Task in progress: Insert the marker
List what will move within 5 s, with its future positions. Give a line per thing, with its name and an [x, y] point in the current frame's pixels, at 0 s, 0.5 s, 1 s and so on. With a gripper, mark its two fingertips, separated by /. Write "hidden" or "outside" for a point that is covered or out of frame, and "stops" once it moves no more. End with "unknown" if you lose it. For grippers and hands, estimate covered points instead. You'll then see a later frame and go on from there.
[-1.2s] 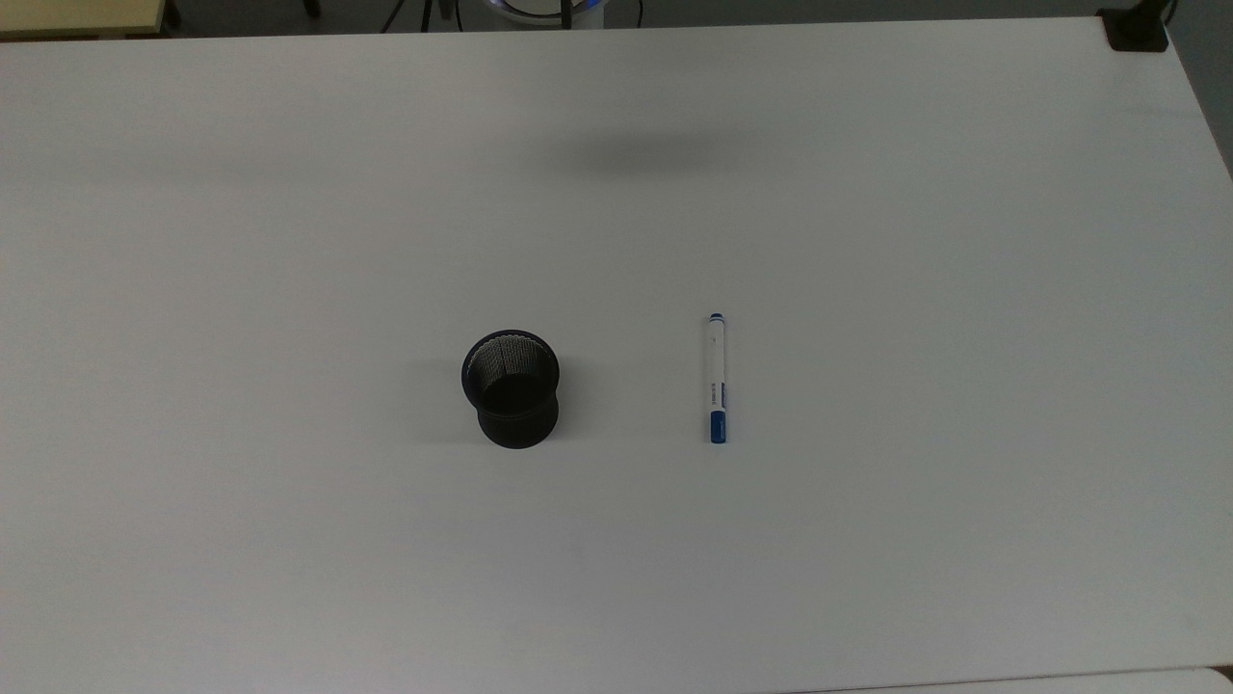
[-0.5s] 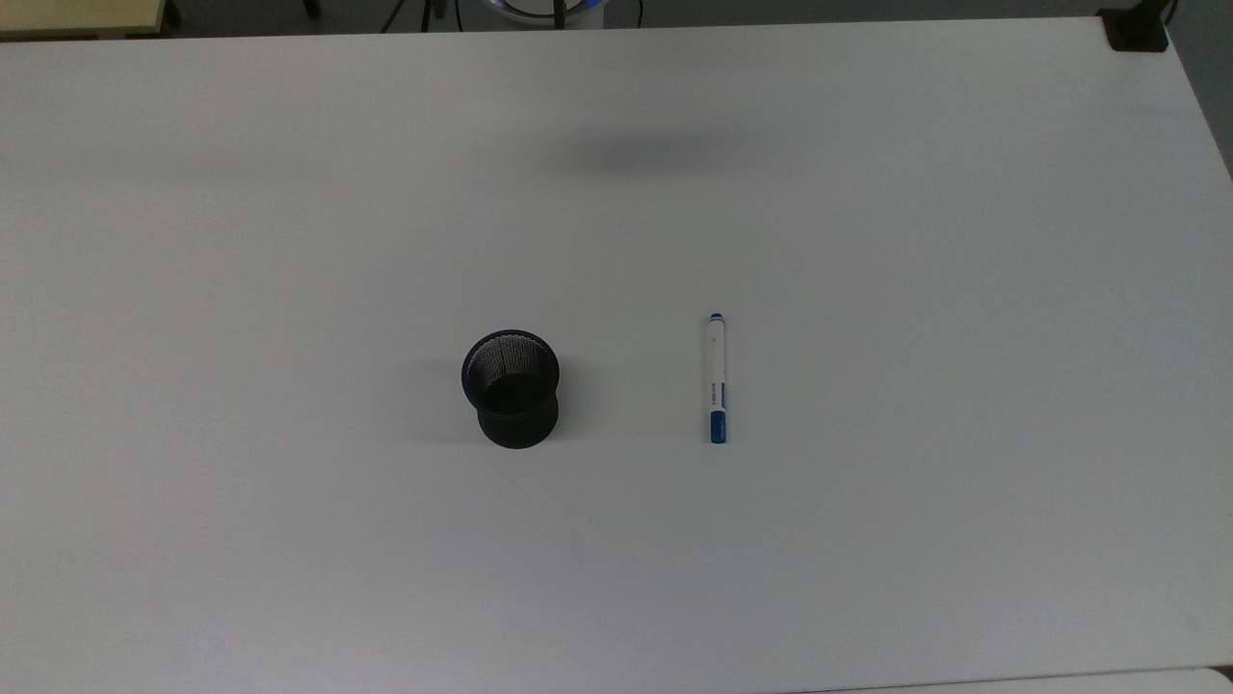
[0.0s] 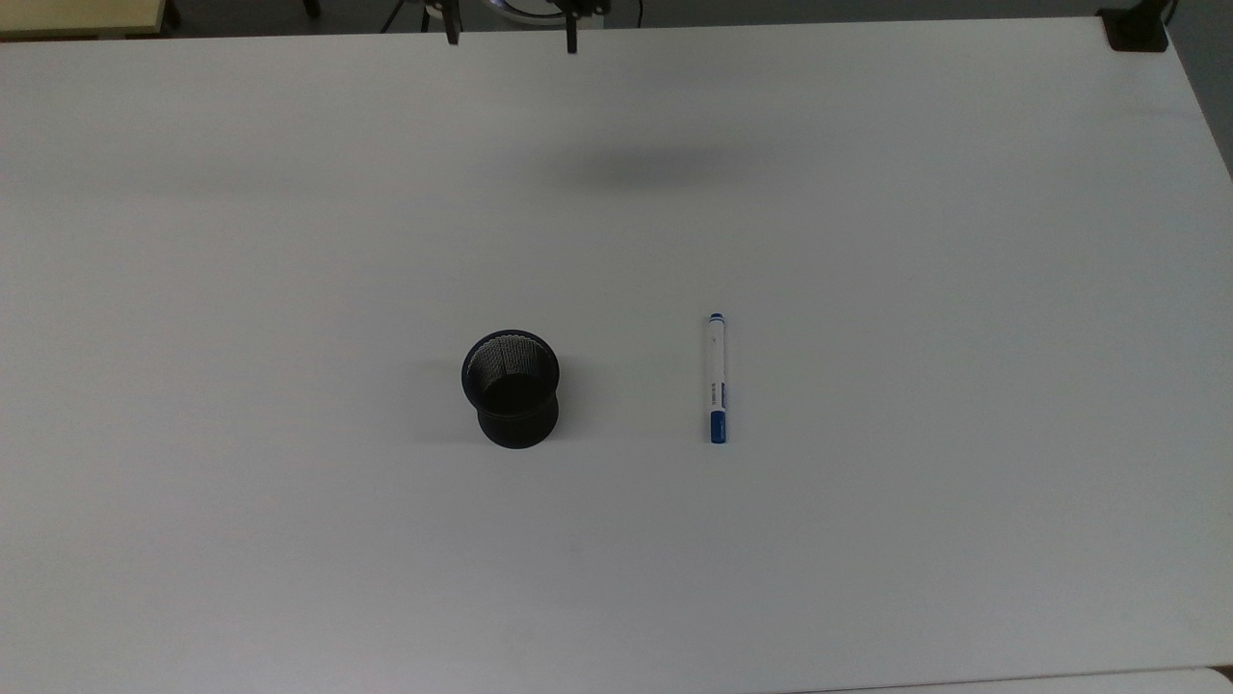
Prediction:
white marker with blue cap: [717, 378] [717, 378] [717, 378] [717, 378] [717, 378] [717, 378] [715, 380] [699, 392] [615, 363] [517, 329] [477, 354]
gripper: [462, 36]/[570, 46] [582, 148]/[685, 148] [663, 292]/[756, 299] [675, 366]/[760, 371] [686, 383]/[744, 387] [693, 403]/[739, 409] [708, 417]/[727, 419] [692, 427]/[709, 429] [597, 376]/[618, 381] [492, 350]/[512, 356] [450, 375]/[469, 382]

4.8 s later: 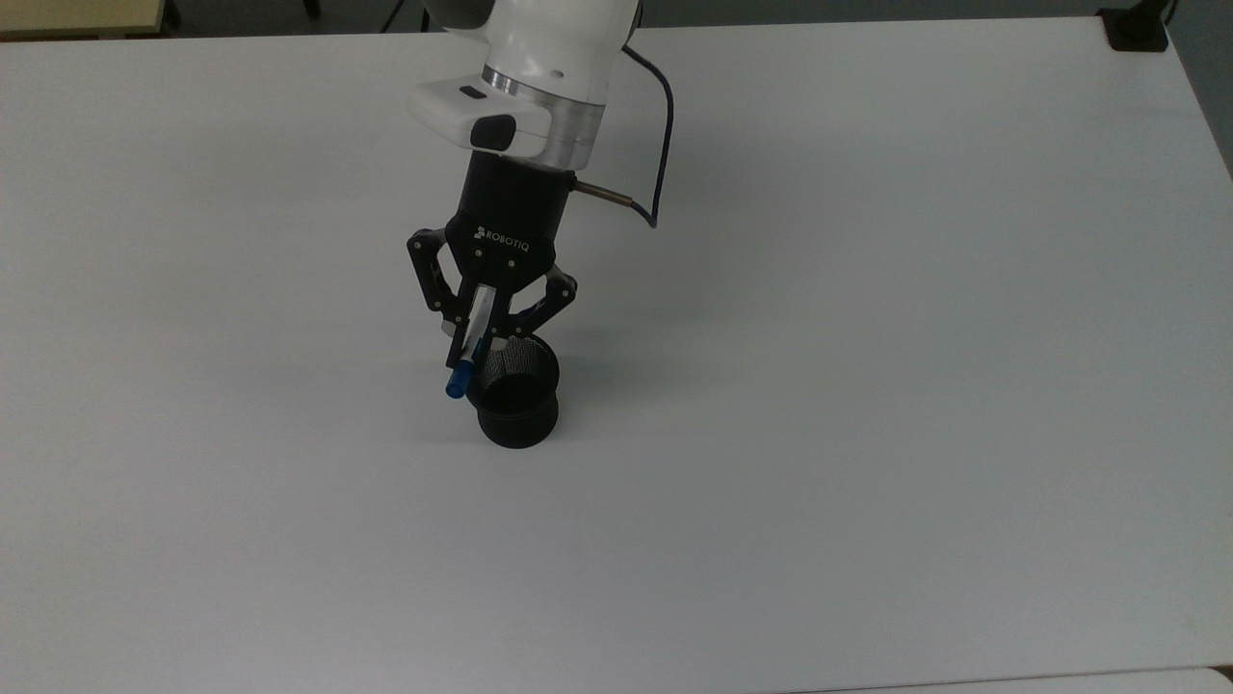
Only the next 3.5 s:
white marker with blue cap: [472, 341] [484, 369] [491, 383] [498, 408] [507, 398] stops
gripper: [451, 362]/[471, 369] [469, 393]/[487, 400] [469, 401]/[488, 408] [477, 428]/[498, 436] [449, 409]/[533, 439] [502, 371]/[605, 409] [545, 252]/[649, 289] [471, 129]/[580, 138]

